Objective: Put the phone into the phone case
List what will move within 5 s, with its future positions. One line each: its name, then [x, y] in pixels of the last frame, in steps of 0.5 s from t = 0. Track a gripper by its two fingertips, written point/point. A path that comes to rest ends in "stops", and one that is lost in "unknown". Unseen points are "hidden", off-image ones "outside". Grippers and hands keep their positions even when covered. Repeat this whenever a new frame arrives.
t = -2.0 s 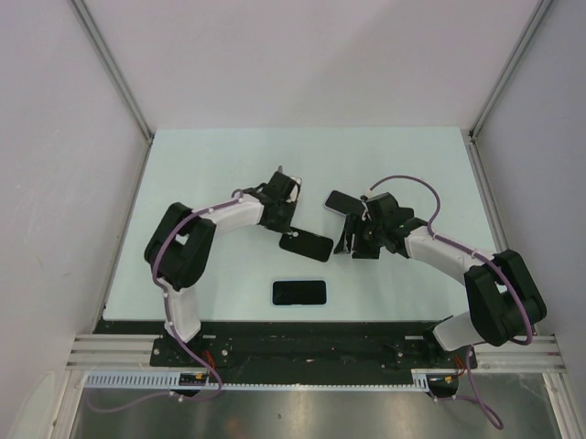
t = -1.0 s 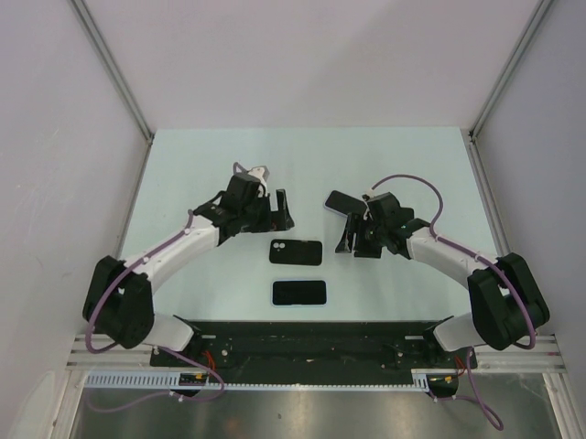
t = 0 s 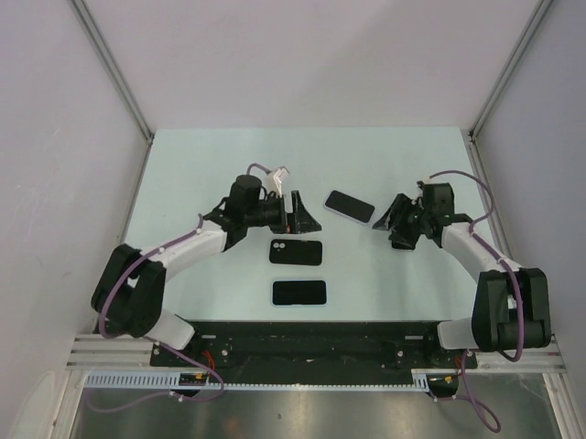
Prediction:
black phone: [403, 228] [403, 228] [401, 228] [389, 226] [377, 235] [366, 249] [366, 249] [367, 247] [365, 250] [364, 257] [361, 259]
robot's left gripper: [303, 227]/[320, 227] [345, 219]/[362, 220] [374, 232]/[388, 231] [384, 229]/[396, 229] [355, 251]/[368, 251] [351, 279]/[365, 282] [348, 264]/[364, 268] [354, 252]/[368, 254] [354, 261]/[367, 264] [359, 270]/[374, 274] [326, 238]/[345, 243]
robot's right gripper: [374, 227]/[389, 236] [408, 229]/[420, 243] [404, 228]/[415, 242] [395, 221]/[407, 232] [364, 241]/[381, 249] [361, 262]/[379, 268] [366, 254]/[383, 263] [367, 238]/[381, 249] [358, 237]/[373, 244] [354, 239]/[370, 246] [382, 235]/[398, 244]

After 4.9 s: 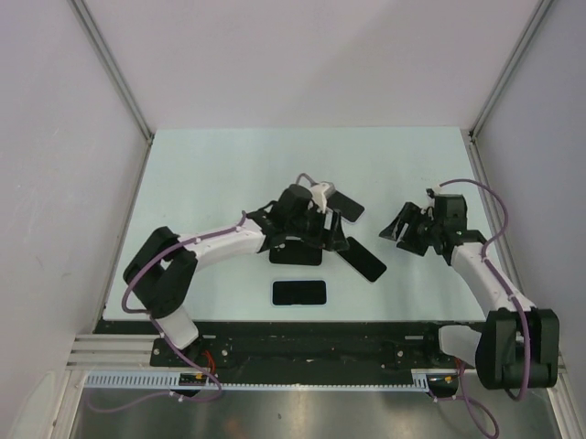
black phone: [361, 259] [361, 259] [361, 259] [360, 260] [356, 259] [361, 256] [361, 253] [344, 233] [295, 184] [268, 195] [267, 201]
robot's left gripper: [329, 239]/[348, 245] [310, 236]/[328, 237] [330, 232]/[346, 234] [340, 242]/[355, 244] [338, 243]/[353, 245] [353, 242]/[366, 246] [362, 261]/[362, 261] [345, 246]/[345, 246] [302, 194]/[302, 194] [269, 203]/[269, 203] [270, 212]/[270, 212]
robot's right gripper: [381, 234]/[397, 244] [381, 264]/[395, 277] [376, 270]/[389, 283] [370, 263]/[381, 276] [365, 262]/[376, 275] [365, 263]/[377, 275] [365, 262]/[377, 273] [367, 263]/[380, 274] [356, 241]/[368, 250] [307, 205]/[313, 209] [281, 207]/[281, 209]

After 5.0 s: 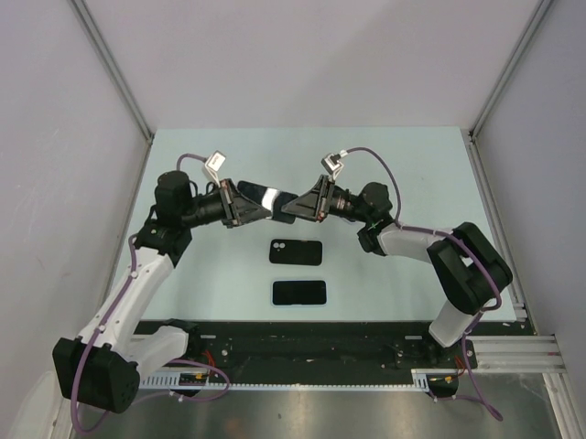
black phone: [267, 201] [276, 200] [284, 200] [292, 212] [299, 228] [307, 244] [307, 250] [303, 247] [302, 247] [300, 249] [297, 250]
robot's left gripper: [270, 212]/[270, 212] [267, 212]/[270, 211] [261, 214]/[273, 212] [257, 225]/[272, 222] [246, 239]/[266, 233] [244, 256]/[266, 247] [249, 255]/[271, 245] [259, 252]/[282, 244] [263, 250]/[286, 242] [270, 252]/[294, 246] [271, 252]/[295, 247]
robot's right gripper: [281, 208]/[281, 209] [281, 207]/[281, 207] [293, 207]/[293, 207] [325, 215]/[325, 216] [330, 247]/[330, 247] [323, 249]/[324, 249] [320, 251]/[320, 251] [316, 246]/[317, 246] [314, 247]/[314, 247] [312, 250]/[312, 250] [308, 251]/[308, 251]

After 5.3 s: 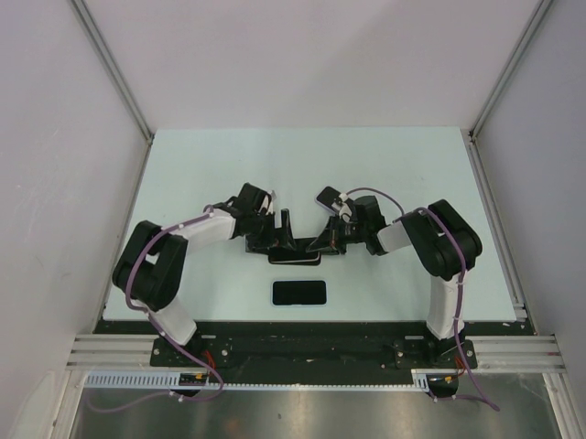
robot's left gripper: [270, 252]/[295, 248] [263, 229]/[287, 228] [269, 238]/[288, 239] [280, 249]/[294, 250] [281, 253]/[292, 255] stops
robot's right gripper: [308, 251]/[308, 251] [306, 252]/[306, 252] [306, 252]/[307, 253] [306, 254]/[308, 255] [302, 255]/[308, 256] [302, 255]/[310, 256] [304, 256]/[315, 256] [307, 256]/[318, 254] [321, 250]/[337, 248] [326, 259]/[336, 264] [316, 259]/[321, 263]

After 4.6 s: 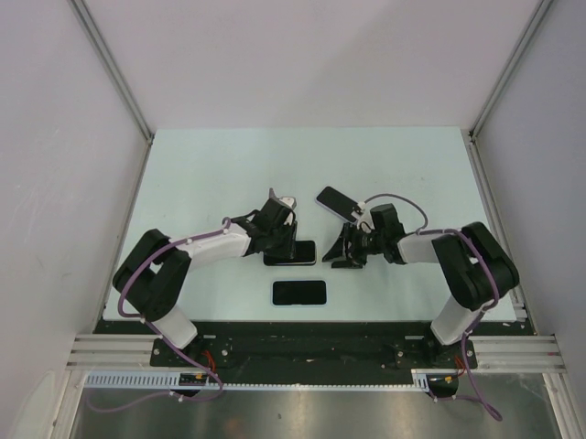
robot's right gripper: [323, 259]/[332, 264] [313, 259]/[317, 262] [313, 260]/[315, 261] [313, 262]/[316, 262] [315, 259]/[319, 258] [336, 238]/[349, 236] [337, 236]/[352, 242] [315, 247]/[327, 251] [310, 244]/[316, 247] stops

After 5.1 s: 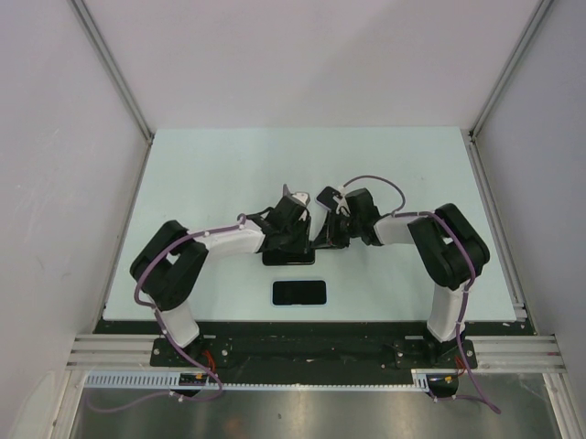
black phone case: [288, 252] [287, 252] [287, 252] [287, 252] [287, 252] [287, 252] [287, 252] [305, 245] [325, 233] stops
black phone: [288, 252] [287, 252] [287, 252] [287, 252] [287, 252] [287, 252] [287, 252] [305, 245] [325, 233] stops
robot's left gripper: [298, 248]/[307, 249] [299, 245]/[309, 246] [283, 255]/[296, 257] [256, 239]/[280, 236] [234, 261]/[255, 249] [241, 263]/[258, 252] [254, 261]/[263, 255] [281, 256]/[290, 251] [302, 246]/[312, 241] [275, 244]/[294, 238] [251, 222]/[275, 222]
robot's right gripper: [312, 246]/[315, 247] [311, 244]/[313, 244] [316, 243]/[320, 243] [318, 234]/[324, 234] [334, 239]/[354, 243] [334, 236]/[358, 240] [344, 230]/[367, 237] [351, 231]/[374, 239] [355, 234]/[378, 242] [353, 232]/[375, 239] [346, 229]/[366, 236]

